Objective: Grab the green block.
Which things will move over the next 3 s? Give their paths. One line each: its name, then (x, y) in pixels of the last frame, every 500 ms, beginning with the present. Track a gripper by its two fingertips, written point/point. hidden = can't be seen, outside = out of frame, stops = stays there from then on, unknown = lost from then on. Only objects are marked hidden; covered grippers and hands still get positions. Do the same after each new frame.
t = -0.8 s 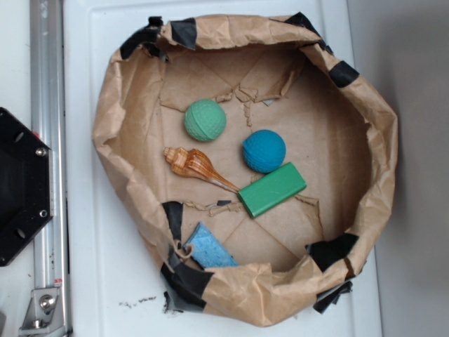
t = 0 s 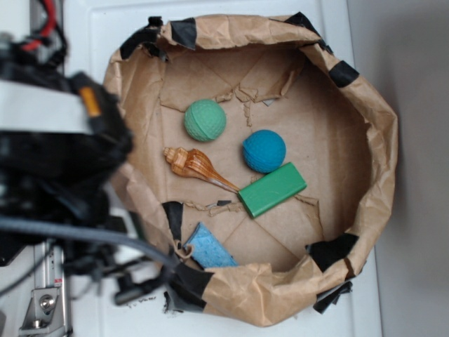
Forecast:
black robot gripper: (95, 133)/(88, 207) (190, 129)/(183, 198) (256, 132)/(248, 197) (272, 142)/(259, 203) (289, 152)/(272, 209) (282, 159)/(276, 206) (286, 163)/(279, 212)

